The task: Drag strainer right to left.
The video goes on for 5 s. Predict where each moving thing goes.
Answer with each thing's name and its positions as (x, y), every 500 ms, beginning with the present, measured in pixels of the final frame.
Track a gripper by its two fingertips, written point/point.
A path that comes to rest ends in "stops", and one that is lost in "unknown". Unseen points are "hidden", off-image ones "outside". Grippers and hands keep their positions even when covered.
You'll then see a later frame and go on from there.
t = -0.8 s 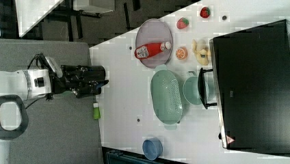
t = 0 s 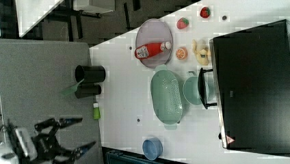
green oval strainer: (166, 96) (166, 96) (166, 96) (166, 97) (165, 97) (164, 97) (157, 98) (147, 100) (136, 101) (129, 101) (125, 100)
black robot gripper: (82, 120)/(96, 142) (133, 106)/(139, 126) (156, 91)/(160, 110) (166, 78)/(170, 96) (166, 83)/(168, 100) (165, 88)/(167, 105) (158, 90)/(160, 107) (145, 91)/(148, 108) (132, 91)/(137, 109) (124, 91)/(129, 108) (122, 91)/(123, 106)

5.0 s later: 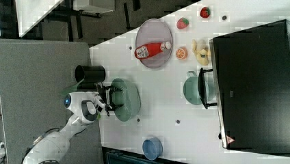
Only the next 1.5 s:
green oval strainer: (126, 100) (120, 104) (118, 105) (120, 103)
black robot gripper: (122, 91)/(124, 105) (113, 93)/(117, 111) (104, 91)/(109, 109) (95, 86)/(100, 101)

